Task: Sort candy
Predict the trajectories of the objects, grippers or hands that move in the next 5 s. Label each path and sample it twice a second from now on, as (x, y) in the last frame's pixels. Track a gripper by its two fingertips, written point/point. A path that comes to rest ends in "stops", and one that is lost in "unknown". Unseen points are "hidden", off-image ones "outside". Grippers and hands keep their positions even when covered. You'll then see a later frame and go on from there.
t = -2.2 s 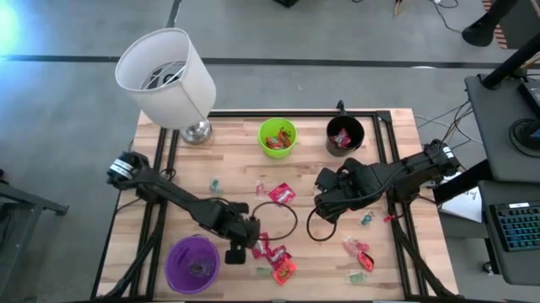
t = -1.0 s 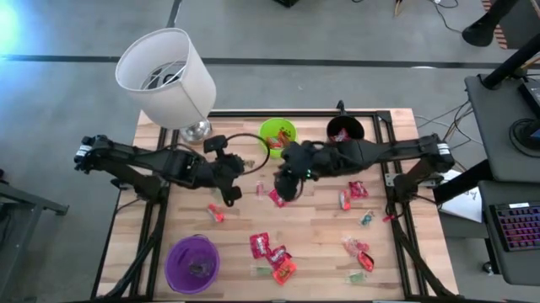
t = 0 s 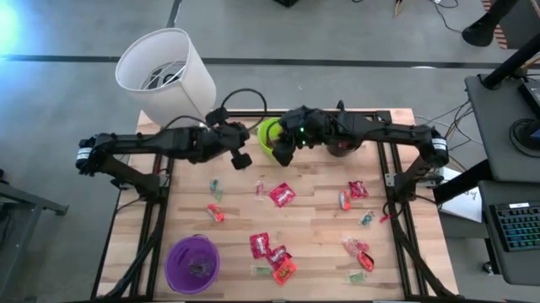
green candy in clear wrapper: (252, 135) (251, 140) (229, 180) (217, 202) (200, 237) (186, 250) (191, 258) (193, 263) stops
robot's left gripper: (248, 131)/(248, 131) (239, 140)/(239, 140) (225, 177)/(225, 177) (213, 200)/(213, 200) (194, 236)/(194, 236) (179, 250)/(179, 250) (181, 243)/(181, 249) (187, 202)/(188, 207) (200, 167)/(203, 172) (199, 159)/(202, 164) (199, 160)/(202, 165)
robot's right gripper: (274, 141)/(278, 136) (278, 132)/(282, 127) (274, 137)/(279, 133) (271, 147)/(275, 143) (280, 168)/(283, 162) (280, 178)/(283, 172) (283, 181)/(286, 176) (300, 192)/(304, 187) (306, 200)/(311, 195) (302, 204)/(307, 198) (290, 223)/(295, 216)

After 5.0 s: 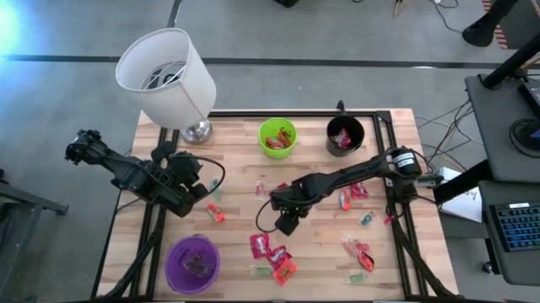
red candy packet: (278, 257) (278, 257) (278, 257) (278, 257) (278, 257) (278, 257) (278, 257) (283, 247) (296, 221) hidden (328, 134)
robot's left gripper: (199, 160)/(202, 165) (199, 160)/(203, 165) (199, 160)/(202, 165) (199, 160)/(202, 165) (199, 160)/(202, 165) (199, 160)/(202, 165) (199, 160)/(202, 165) (199, 162)/(202, 167) (200, 159)/(203, 164) (196, 138)/(200, 142) (197, 117)/(201, 120)
robot's right gripper: (290, 223)/(295, 216) (283, 243)/(287, 235) (280, 242)/(286, 236) (283, 245)/(289, 239) (282, 248)/(289, 243) (281, 255)/(287, 250) (282, 256)/(284, 254) (285, 246)/(285, 246) (304, 215)/(304, 215) (317, 178)/(317, 178) (331, 136)/(331, 136)

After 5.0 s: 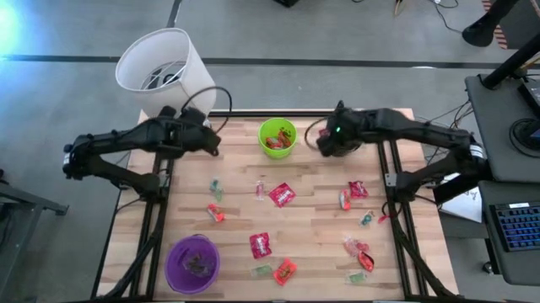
red candy packet: (328, 134) (343, 120) (343, 129) (345, 136) (345, 139) (345, 139) hidden hidden hidden hidden hidden
robot's left gripper: (197, 117)/(201, 120) (198, 109)/(203, 112) (203, 113)/(207, 116) (204, 114)/(208, 117) (212, 118)/(218, 123) (238, 142)/(243, 148) (260, 154)/(264, 161) (276, 169)/(279, 177) (279, 182)/(282, 189) (280, 188)/(283, 195) (278, 195)/(281, 202)
robot's right gripper: (331, 136)/(331, 136) (347, 120)/(347, 120) (348, 124)/(349, 124) (346, 126)/(349, 124) (343, 123)/(348, 120) (344, 128)/(349, 125) (341, 134)/(347, 131) (335, 150)/(341, 147) (333, 161)/(338, 158) stops

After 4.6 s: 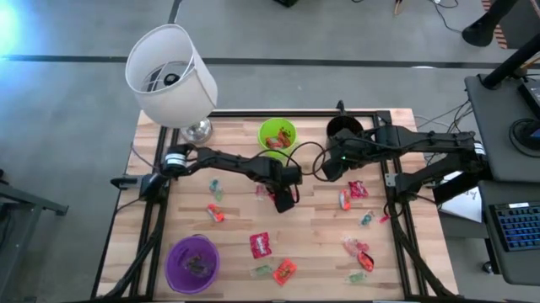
red candy packet: (282, 194) hidden hidden (283, 193) (285, 185) (296, 161) (307, 138) (316, 126) stops
robot's left gripper: (280, 190)/(283, 197) (278, 196)/(281, 201) (278, 197)/(278, 197) (279, 193)/(279, 193) (282, 184)/(282, 184) (294, 159)/(294, 159) (310, 133)/(310, 133) (316, 127)/(316, 127) (318, 124)/(318, 125) (317, 129)/(317, 129) (316, 130)/(316, 130)
robot's right gripper: (333, 164)/(338, 161) (333, 165)/(338, 161) (333, 165)/(338, 161) (333, 163)/(338, 161) (336, 165)/(340, 163) (347, 151)/(351, 150) (346, 139)/(350, 138) (341, 139)/(345, 137) (334, 137)/(337, 135) (332, 140)/(335, 137) (327, 135)/(335, 131)

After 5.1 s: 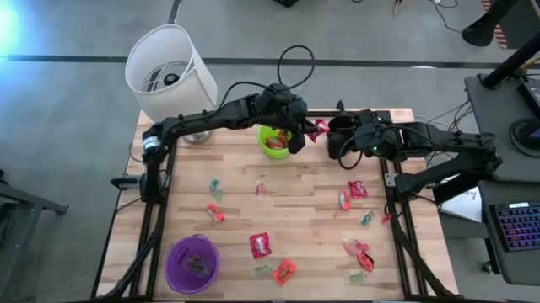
red candy packet: (317, 130) (320, 128) (320, 127) (319, 125) (324, 125) (339, 123) hidden (339, 134) stops
robot's left gripper: (317, 129)/(317, 129) (319, 129)/(319, 129) (319, 127)/(319, 127) (318, 122)/(318, 123) (315, 114)/(317, 121) (298, 110)/(299, 117) (278, 112)/(279, 120) (257, 122)/(258, 130) (242, 148)/(242, 156) (230, 155)/(229, 163) (229, 155)/(228, 163)
robot's right gripper: (327, 134)/(335, 131) (318, 127)/(327, 125) (321, 123)/(323, 123) (322, 123)/(322, 123) (326, 124)/(327, 124) (350, 124)/(351, 124) (357, 123)/(359, 122) (359, 121)/(364, 119) (346, 148)/(351, 146) (362, 173)/(367, 171) (357, 182)/(363, 179)

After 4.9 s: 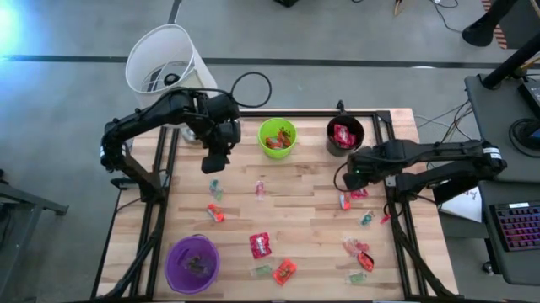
red candy packet: (358, 189) (358, 189) (358, 189) (358, 189) (357, 189) (356, 188) hidden hidden (343, 131) (344, 136) (345, 137)
robot's right gripper: (359, 182)/(365, 179) (357, 185)/(366, 183) (355, 187)/(364, 185) (354, 187)/(362, 185) (358, 187)/(360, 187) (349, 183)/(349, 183) (340, 159)/(340, 159) (350, 130)/(350, 130) (349, 124)/(353, 123) (344, 113)/(351, 110) (344, 107)/(351, 104)

